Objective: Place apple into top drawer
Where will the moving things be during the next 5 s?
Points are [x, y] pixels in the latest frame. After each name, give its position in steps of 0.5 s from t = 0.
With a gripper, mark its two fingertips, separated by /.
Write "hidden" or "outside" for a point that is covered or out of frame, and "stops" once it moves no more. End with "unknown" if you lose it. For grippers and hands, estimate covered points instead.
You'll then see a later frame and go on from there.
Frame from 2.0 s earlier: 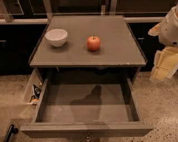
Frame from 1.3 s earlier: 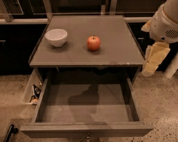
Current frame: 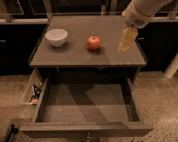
red apple: [94, 43] [94, 43] [94, 43] [94, 43] [94, 43] [94, 43] [93, 44] [93, 44] [94, 44] [95, 45] [97, 47]
robot gripper: [120, 53]/[122, 15] [113, 51]/[119, 17] [106, 51]/[112, 23] [99, 53]/[104, 27] [91, 54]/[96, 30] [90, 53]/[94, 33] [89, 49]/[91, 37] [89, 49]/[91, 37] [90, 50]/[92, 37] [91, 51]/[93, 38] [92, 53]/[94, 39]

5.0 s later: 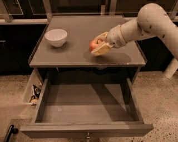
red apple: [97, 47] [100, 59] [102, 72] [104, 80] [102, 83] [100, 89] [100, 94] [100, 96] [100, 97] stops
robot gripper: [92, 53]/[94, 39] [95, 67]/[97, 51] [97, 80]/[99, 63] [99, 89]/[101, 71] [97, 92]/[99, 74] [95, 97]/[97, 80] [95, 102]/[97, 86] [95, 104]/[98, 88] [96, 104]/[99, 89] [96, 104]/[99, 90] [97, 106]/[100, 89]

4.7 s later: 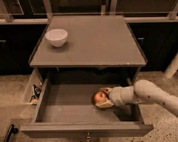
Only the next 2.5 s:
robot gripper: [96, 105]/[99, 90] [97, 107]/[100, 88] [98, 110]/[101, 87] [101, 111]/[104, 82] [107, 107]/[108, 73] [113, 103]/[112, 63]

